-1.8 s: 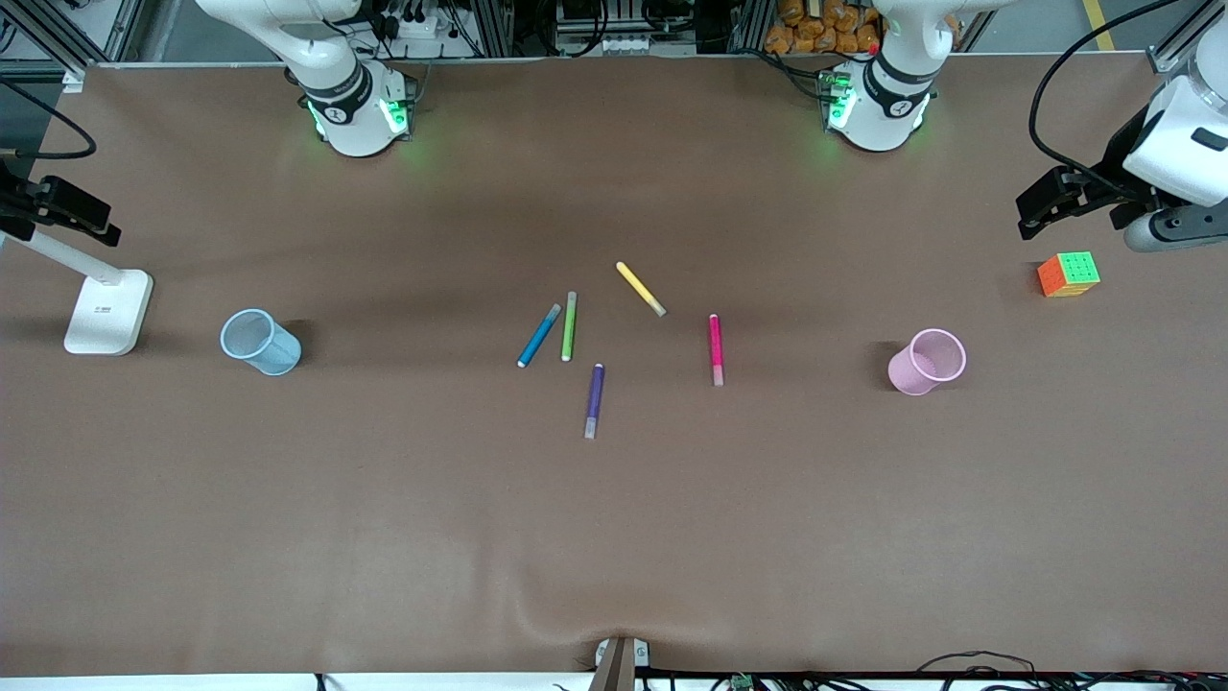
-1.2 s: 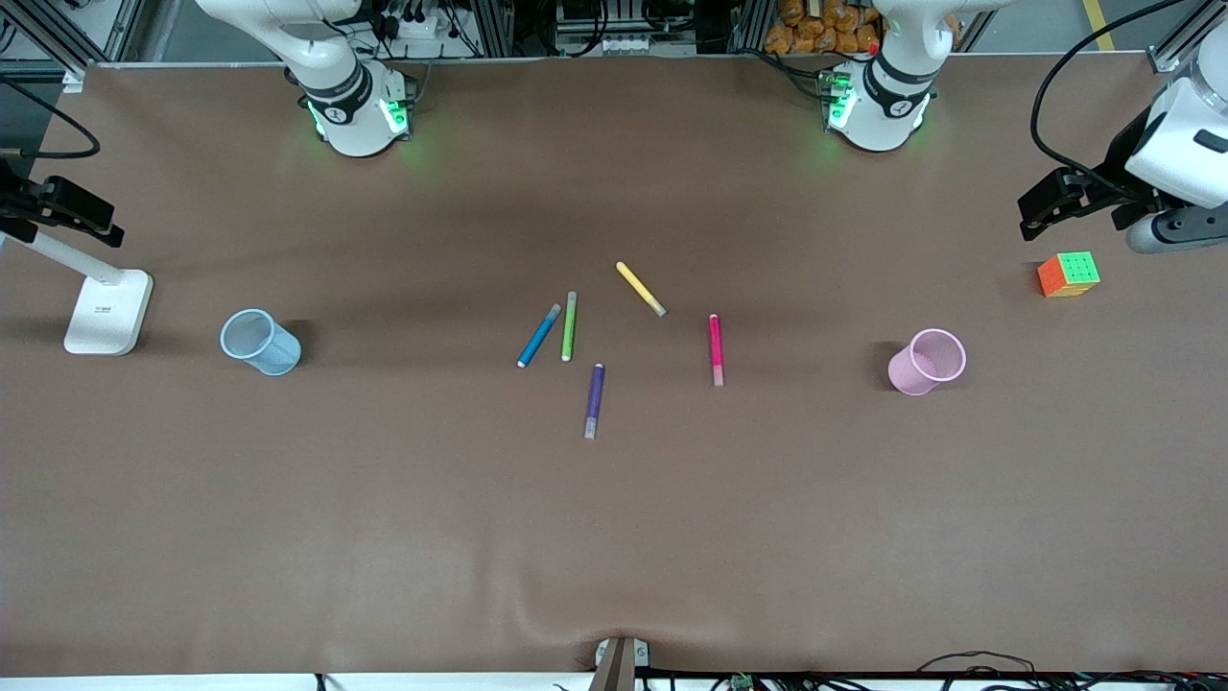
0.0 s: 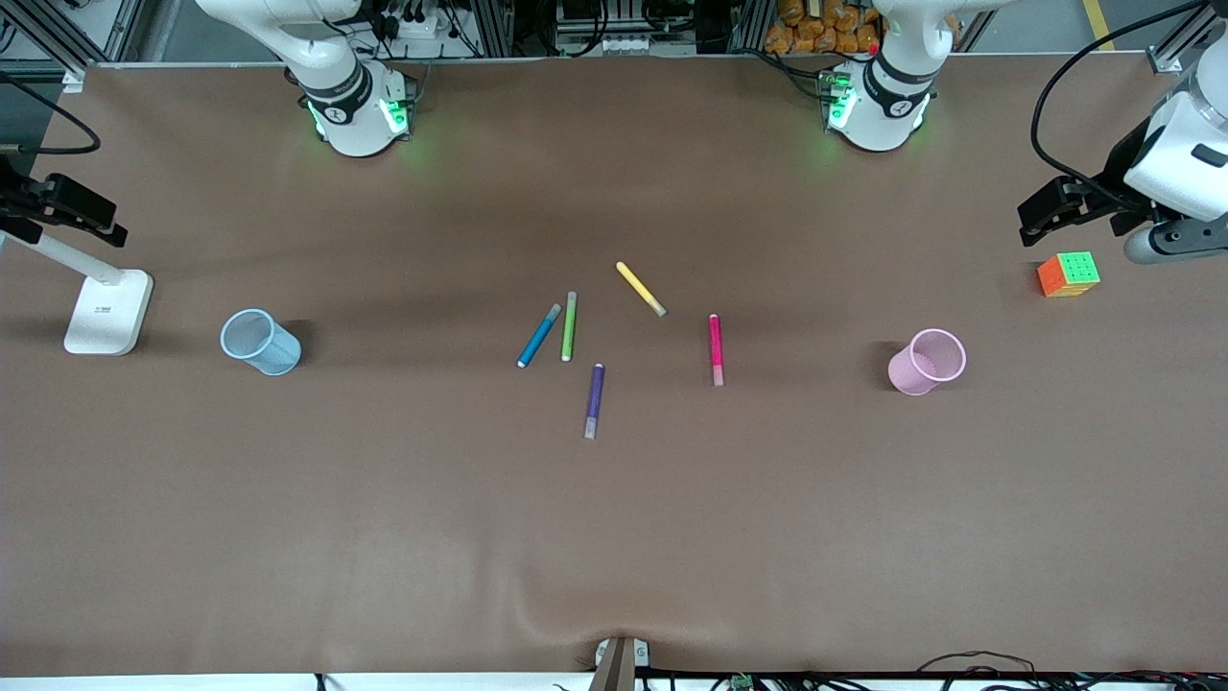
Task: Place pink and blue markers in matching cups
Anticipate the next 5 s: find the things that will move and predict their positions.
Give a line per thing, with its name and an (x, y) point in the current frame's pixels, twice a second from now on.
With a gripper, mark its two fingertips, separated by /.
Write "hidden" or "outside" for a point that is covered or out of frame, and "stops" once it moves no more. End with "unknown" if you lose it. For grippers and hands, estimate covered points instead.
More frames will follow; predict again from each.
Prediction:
robot's left gripper: (1031, 243)/(1114, 232) (1029, 244)/(1113, 233) (970, 272)/(1049, 267) (862, 295)/(933, 291) (805, 322)/(870, 324) (748, 333)/(808, 334) (724, 330)/(779, 328) (714, 343)/(766, 339) (708, 358)/(756, 351) (701, 363)/(742, 356) (714, 360)/(723, 359)
robot's right gripper: (43, 237)/(121, 239) (43, 237)/(121, 239) (42, 237)/(120, 239) (43, 240)/(122, 239) (70, 278)/(143, 273) (68, 288)/(142, 287) (171, 323)/(239, 324) (259, 342)/(318, 355) (350, 369)/(404, 388) (420, 357)/(467, 379) (470, 348)/(516, 369)

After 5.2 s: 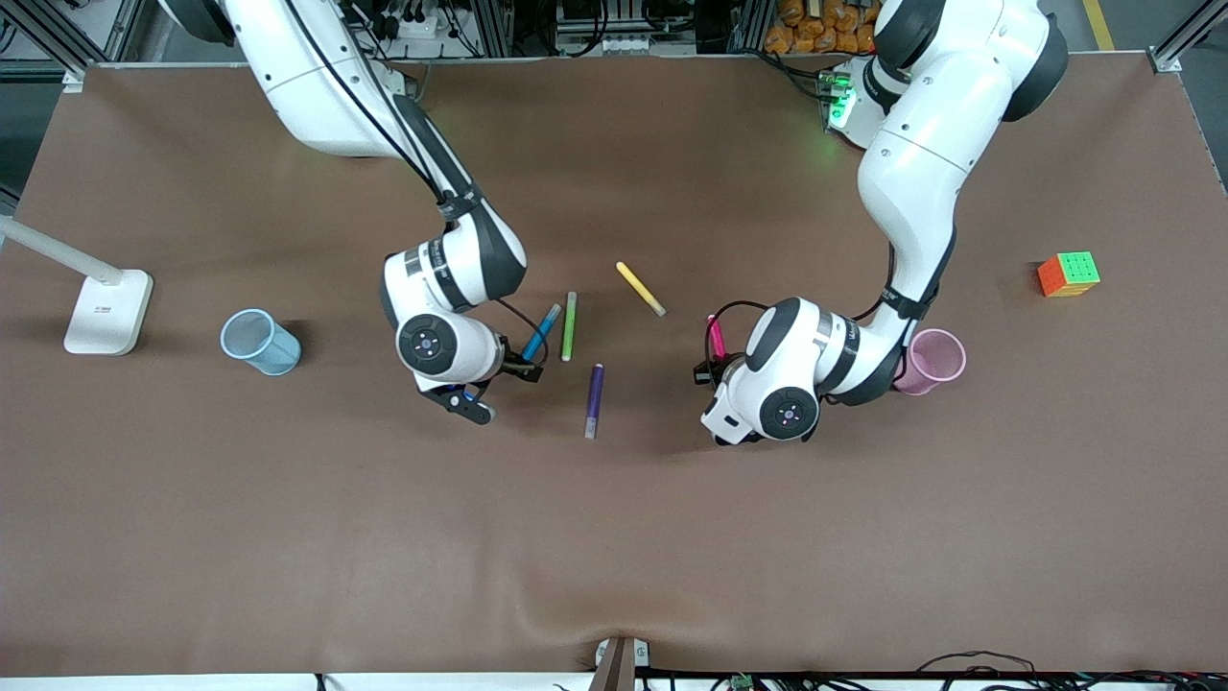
blue marker: (539, 336) (525, 335) (510, 335) (496, 334) (378, 330) (257, 327) (185, 328) (205, 337) (224, 346) (238, 346) (240, 347)
pink marker: (716, 349) (749, 358) (781, 366) (814, 374) (863, 371) (912, 367) (948, 364) (961, 363) (973, 361) (964, 355) (954, 353)
robot's left gripper: (714, 360)/(723, 359) (718, 374)/(727, 372) (772, 387)/(783, 385) (816, 387)/(827, 385) (858, 389)/(869, 386) (917, 387)/(930, 384) (966, 375)/(979, 373) (979, 369)/(991, 366) (980, 373)/(991, 371) (966, 362)/(977, 359) (958, 362)/(967, 360)
robot's right gripper: (485, 345)/(529, 366) (509, 347)/(535, 359) (522, 353)/(530, 357) (483, 357)/(492, 361) (319, 385)/(331, 387) (216, 366)/(228, 366) (164, 349)/(176, 348) (184, 369)/(197, 367) (210, 374)/(222, 372) (229, 368)/(241, 366) (228, 365)/(252, 361)

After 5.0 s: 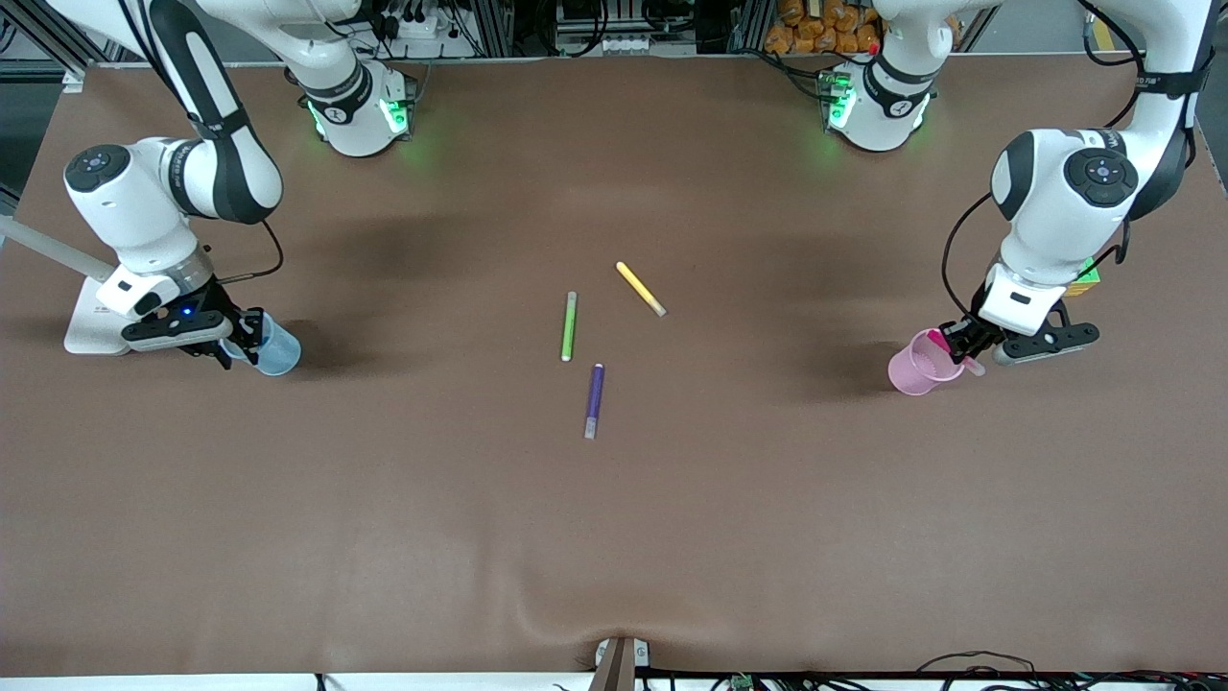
robot's left gripper: (958, 362)/(968, 360) (948, 371)/(957, 369) (937, 377)/(974, 370) (975, 372)/(1037, 361) (997, 346)/(1068, 335) (1010, 307)/(1084, 298) (998, 286)/(1074, 279) (1003, 278)/(1080, 271) (1010, 261)/(1089, 254) (1020, 252)/(1099, 243) (1030, 249)/(1109, 237)
robot's right gripper: (229, 365)/(252, 361) (199, 367)/(257, 356) (164, 345)/(223, 345) (124, 313)/(188, 319) (64, 265)/(136, 268) (8, 249)/(88, 246) (9, 213)/(85, 212) (19, 207)/(93, 207) (33, 209)/(108, 214) (17, 219)/(95, 225) (18, 222)/(96, 227)

